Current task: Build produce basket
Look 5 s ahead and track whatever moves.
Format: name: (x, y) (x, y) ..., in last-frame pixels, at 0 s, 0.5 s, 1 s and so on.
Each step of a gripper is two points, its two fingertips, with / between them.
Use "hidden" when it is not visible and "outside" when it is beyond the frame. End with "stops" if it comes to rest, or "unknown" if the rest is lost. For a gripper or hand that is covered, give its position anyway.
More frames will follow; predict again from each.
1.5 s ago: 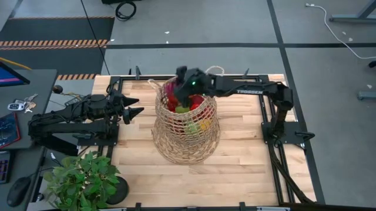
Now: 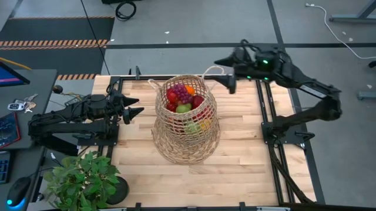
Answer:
robot's left gripper: (140, 100)/(144, 108) (140, 100)/(144, 108) (140, 100)/(144, 108) (140, 100)/(145, 108) (143, 114)/(149, 122) stops
robot's right gripper: (208, 77)/(212, 63) (234, 85)/(234, 75) (246, 95)/(244, 89) (241, 104)/(238, 100) (238, 108)/(236, 103) (234, 118)/(233, 108) stops

